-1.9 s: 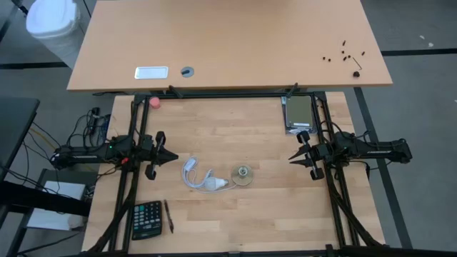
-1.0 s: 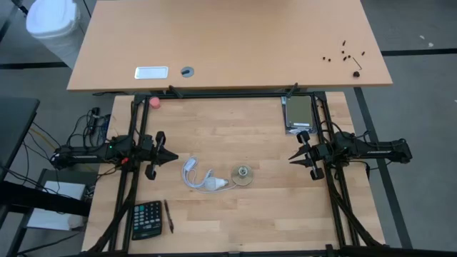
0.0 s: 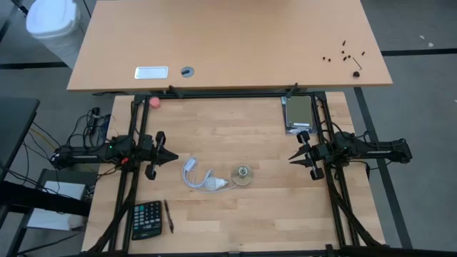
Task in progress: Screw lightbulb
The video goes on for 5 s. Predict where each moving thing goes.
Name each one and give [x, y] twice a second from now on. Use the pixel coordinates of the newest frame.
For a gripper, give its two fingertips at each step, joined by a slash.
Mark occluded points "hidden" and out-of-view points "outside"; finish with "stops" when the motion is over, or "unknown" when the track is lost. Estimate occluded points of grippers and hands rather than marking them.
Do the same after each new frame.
robot's right gripper: [290, 163]/[289, 159] [290, 163]/[289, 159] [290, 163]/[289, 159] [290, 163]/[289, 159] [290, 163]/[289, 159] [291, 162]/[290, 158] [294, 146]/[293, 143] [287, 140]/[286, 137] [265, 144]/[265, 141] [232, 160]/[231, 156] [221, 181]/[219, 171]

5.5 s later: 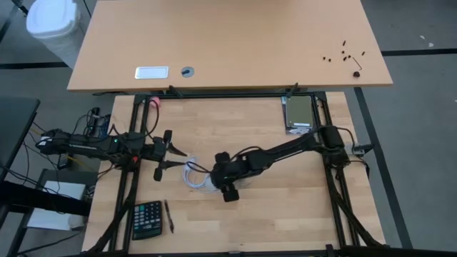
white light bulb: [216, 183] [216, 183] [216, 184] [215, 184] [216, 182] [224, 174] [231, 165] [236, 163] [239, 163] stops
robot's left gripper: [187, 156]/[185, 164] [186, 156]/[185, 165] [187, 155]/[185, 164] [187, 154]/[185, 164] [186, 155]/[185, 164] [192, 145]/[191, 155] [211, 145]/[211, 155] [225, 149]/[225, 159] [230, 151]/[230, 161] [231, 152]/[230, 162] [234, 157]/[233, 167]
robot's right gripper: [217, 188]/[215, 177] [219, 191]/[217, 179] [221, 190]/[218, 178] [221, 189]/[219, 180] [219, 185]/[217, 178] [220, 168]/[220, 160] [234, 166]/[236, 158] [239, 169]/[242, 162] [241, 170]/[244, 163] [241, 170]/[244, 163] [237, 174]/[240, 167]

